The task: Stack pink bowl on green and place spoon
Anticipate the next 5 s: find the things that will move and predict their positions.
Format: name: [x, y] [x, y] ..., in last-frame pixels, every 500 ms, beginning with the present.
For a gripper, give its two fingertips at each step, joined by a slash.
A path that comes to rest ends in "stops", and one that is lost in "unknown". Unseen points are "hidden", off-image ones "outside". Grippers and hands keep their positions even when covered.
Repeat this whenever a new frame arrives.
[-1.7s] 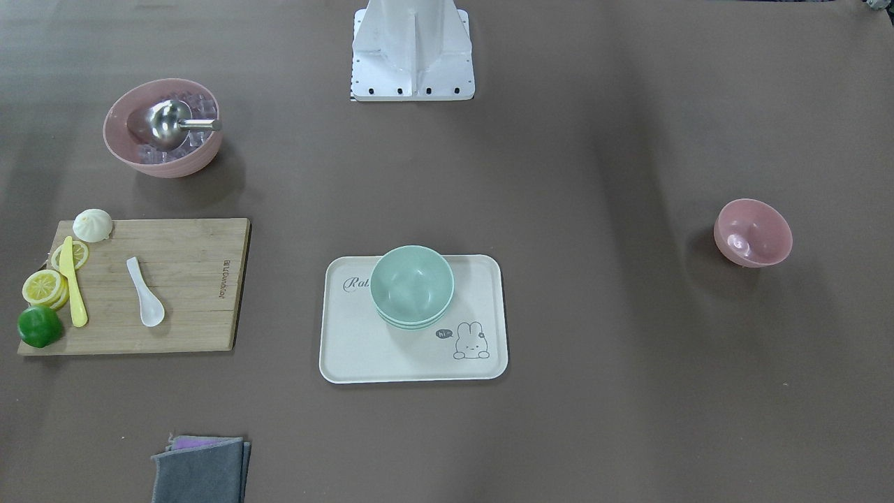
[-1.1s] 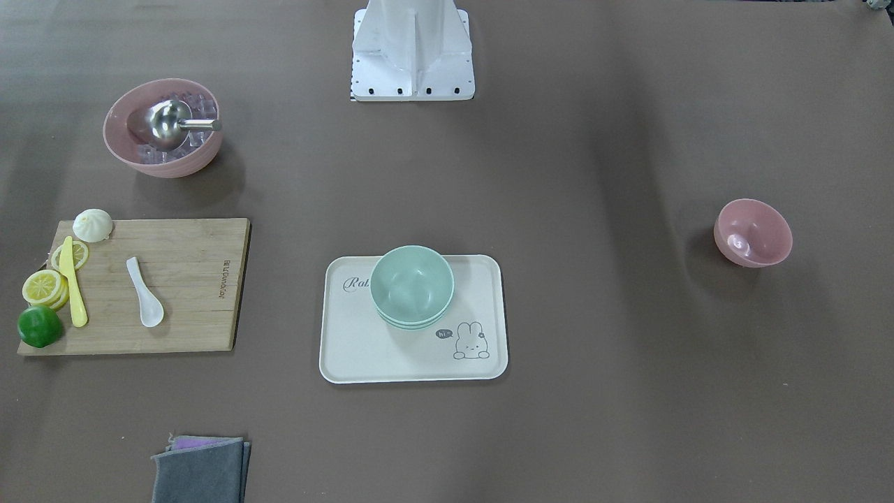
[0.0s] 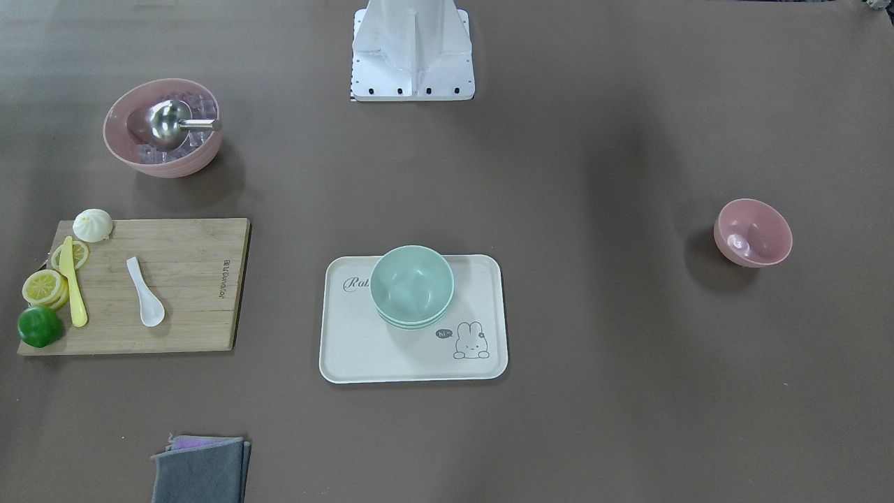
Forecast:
small pink bowl: [753, 233] [753, 233] [753, 233] [753, 233] [753, 233] [750, 236] [745, 241] [707, 253] [613, 260] [475, 264] [420, 271]
robot's left gripper: outside outside outside [873, 267]/[821, 256] [842, 269]/[798, 258] [820, 267]/[791, 258] [799, 262]/[797, 261] [768, 266]/[766, 265] [676, 278]/[674, 277] [504, 264]/[502, 264] [460, 277]/[458, 277]
robot's right gripper: outside outside outside [21, 207]/outside [23, 208]/outside [22, 208]/outside [23, 209]/outside stops

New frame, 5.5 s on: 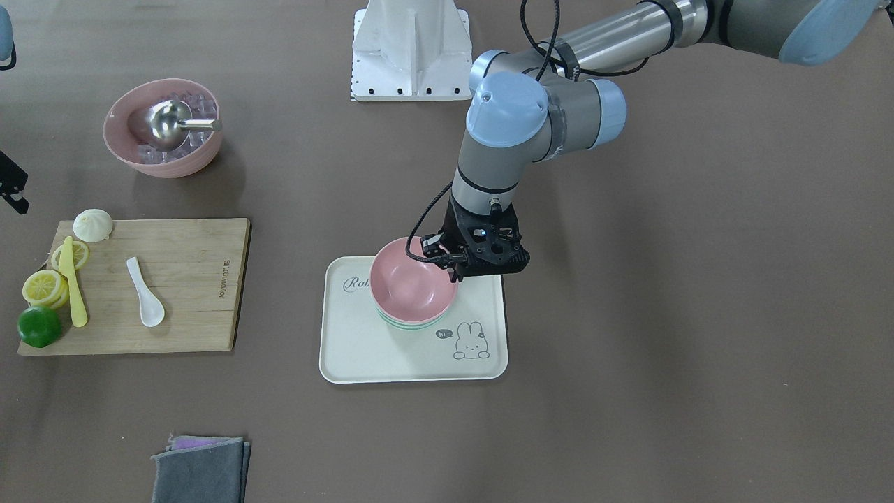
robot's left gripper: [459, 282]/[457, 282] [458, 281]/[456, 282] [455, 281]/[453, 281] [454, 284]/[452, 284] [453, 287]/[451, 287] [461, 288]/[440, 288] [560, 267]/[502, 262] [816, 240]/[746, 229] outside outside outside
robot's right gripper: [30, 210]/outside [30, 210]/outside [30, 210]/outside [30, 210]/outside [30, 210]/outside [31, 211]/outside [59, 218]/outside [136, 240]/[78, 245] [183, 265]/[126, 269] [174, 259]/[117, 274] [158, 262]/[117, 275]

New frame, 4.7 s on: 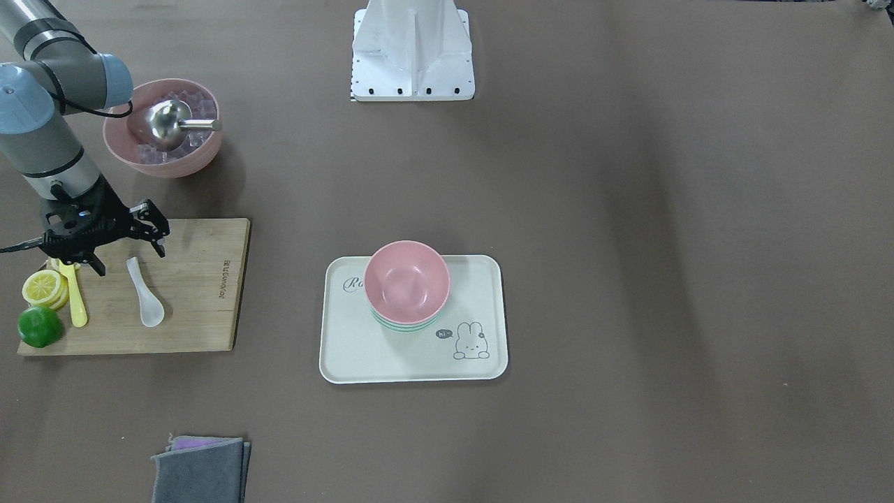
white soup spoon: [147, 295] [147, 295] [147, 295] [147, 295] [145, 297] [170, 301] [213, 307] [261, 311] [335, 289] [410, 266] [404, 267]
robot's right gripper: [166, 256]/[111, 272] [154, 265]/[124, 276] [149, 269]/[130, 275] [149, 269]/[130, 276] [148, 271]/[132, 276] [148, 270]/[137, 273] [180, 272]/[169, 275] [269, 278]/[257, 279] [379, 245]/[367, 244] [428, 238]/[417, 236] [415, 240]/[404, 238]

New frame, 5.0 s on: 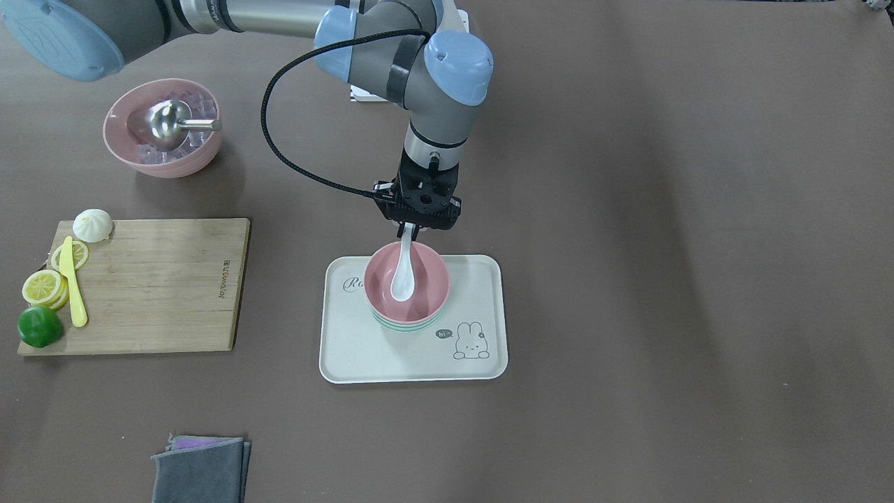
robot's right gripper: [415, 240]/[404, 238] [412, 242]/[399, 240] [428, 247]/[377, 239] [351, 269]/[288, 269] [170, 268]/[95, 279] outside outside outside outside outside outside

